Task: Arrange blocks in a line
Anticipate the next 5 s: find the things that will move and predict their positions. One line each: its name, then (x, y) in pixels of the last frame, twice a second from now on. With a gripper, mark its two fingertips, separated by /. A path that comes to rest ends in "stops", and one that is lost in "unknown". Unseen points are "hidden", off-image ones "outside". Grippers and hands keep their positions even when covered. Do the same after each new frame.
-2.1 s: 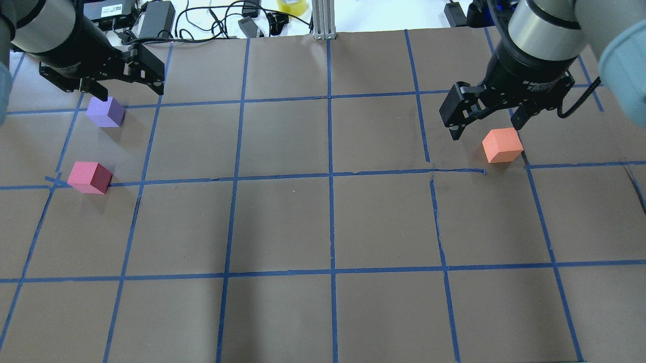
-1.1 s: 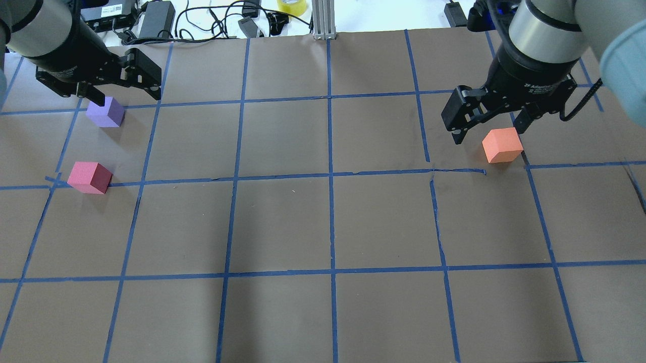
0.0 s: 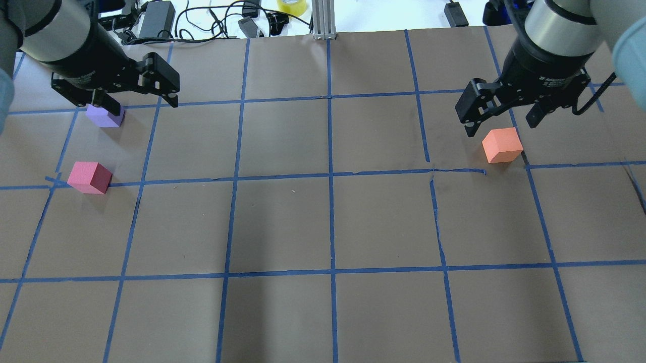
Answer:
orange block: (503, 145) (503, 145) (503, 145) (503, 145) (503, 145) (503, 145) (503, 144) (499, 132) (451, 120) (375, 115) (325, 124)
robot's left gripper: (122, 111)/(175, 103) (136, 122)/(189, 113) (128, 112)/(181, 105) (127, 110)/(180, 104) (124, 112)/(178, 106) (126, 116)/(179, 110) (126, 117)/(179, 111) (125, 118)/(178, 112) (127, 117)/(180, 114) (127, 114)/(178, 114) (122, 113)/(174, 113)
robot's right gripper: (472, 130)/(528, 122) (510, 117)/(559, 108) (513, 110)/(554, 103) (500, 114)/(538, 107) (492, 127)/(528, 122) (487, 139)/(521, 135) (487, 151)/(517, 148) (495, 138)/(517, 136) (441, 118)/(465, 118) (365, 118)/(387, 119) (316, 127)/(336, 129)

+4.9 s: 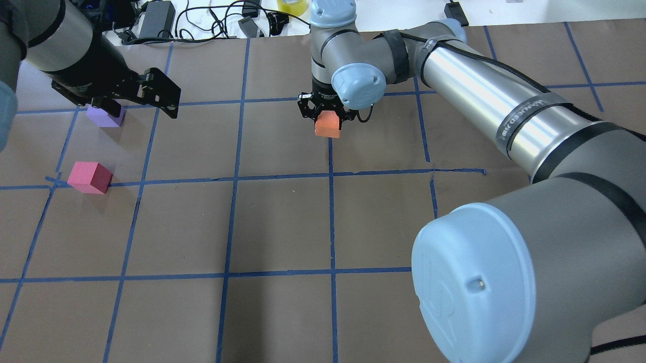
orange block: (327, 123) (310, 132) stops
robot's left gripper: (122, 113)/(174, 113) (120, 113)/(173, 113) (119, 113)/(171, 113) (111, 112)/(165, 114) (114, 112)/(167, 114) (129, 110)/(177, 111) (184, 105)/(224, 102) (242, 105)/(277, 98) (280, 106)/(312, 95) (298, 120)/(330, 110) (293, 133)/(323, 127)
robot's right gripper: (319, 126)/(340, 127) (301, 137)/(321, 137) (296, 137)/(323, 137) (289, 129)/(324, 130) (313, 108)/(353, 108) (391, 100)/(436, 93) (455, 117)/(507, 106) (460, 126)/(513, 115) (449, 118)/(503, 111) (448, 122)/(502, 118) (448, 123)/(502, 119)

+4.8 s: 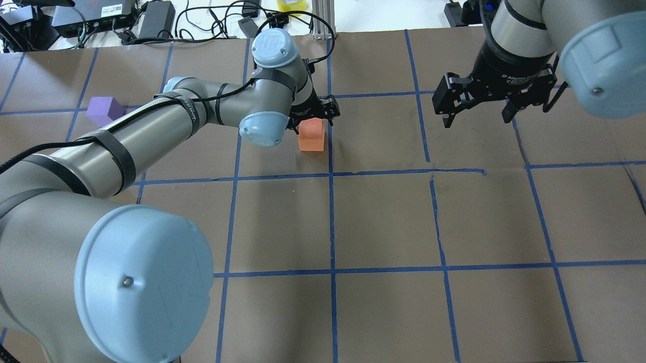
orange block: (311, 134) (299, 131) (265, 109) (176, 99) (139, 111) (104, 123) (90, 136) (93, 145) (97, 149) stops
robot's left gripper: (298, 130)/(329, 121) (294, 130)/(313, 127) (255, 105)/(275, 102) (170, 95)/(191, 94) (109, 106)/(128, 107) (90, 117)/(107, 118) (87, 132)/(104, 131) (91, 143)/(108, 142) (95, 148)/(113, 147) stops

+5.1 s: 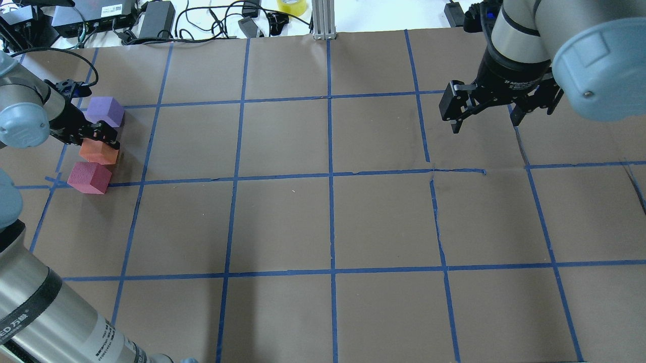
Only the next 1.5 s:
robot's left gripper: (94, 147)/(117, 146) (78, 128)/(111, 129) (68, 72)/(112, 79) (111, 70)/(160, 76)

